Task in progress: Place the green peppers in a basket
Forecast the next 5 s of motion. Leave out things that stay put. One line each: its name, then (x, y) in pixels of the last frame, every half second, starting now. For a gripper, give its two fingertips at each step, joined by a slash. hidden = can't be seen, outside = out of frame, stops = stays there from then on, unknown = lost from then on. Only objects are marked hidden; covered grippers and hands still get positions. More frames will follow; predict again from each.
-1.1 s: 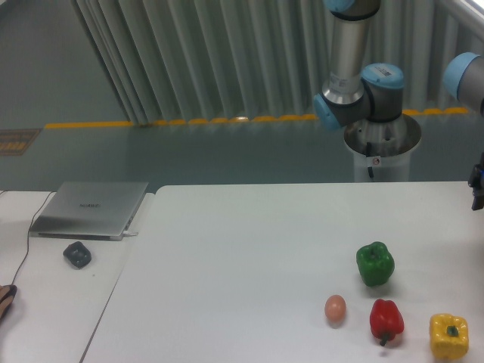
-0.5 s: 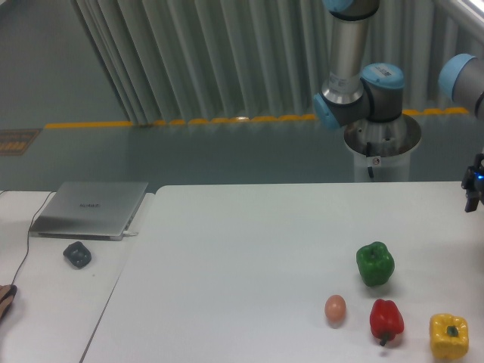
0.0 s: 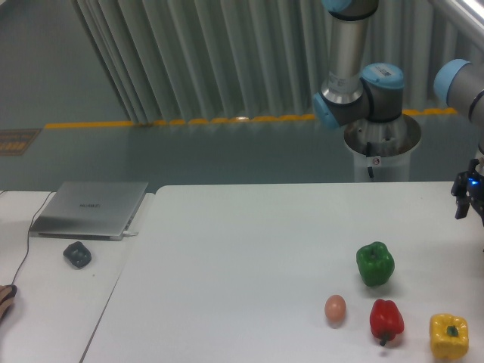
green bell pepper: (375, 264) (375, 264) (375, 264) (375, 264) (375, 264) (375, 264) (374, 265) (374, 266) (396, 260) (450, 251) hidden
gripper: outside/(462, 218) outside/(458, 219) (474, 259)/(438, 230) (421, 262)/(396, 231) (406, 262)/(386, 230) (390, 266)/(372, 234) (385, 269)/(368, 237) (382, 272)/(370, 251) (399, 259)/(391, 246) (459, 250)/(451, 235) outside

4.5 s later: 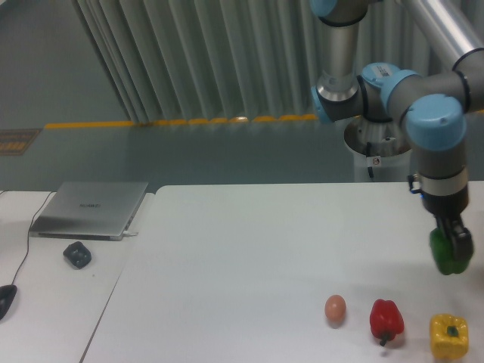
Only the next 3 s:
gripper: (459, 250)/(451, 235) outside outside outside outside outside outside

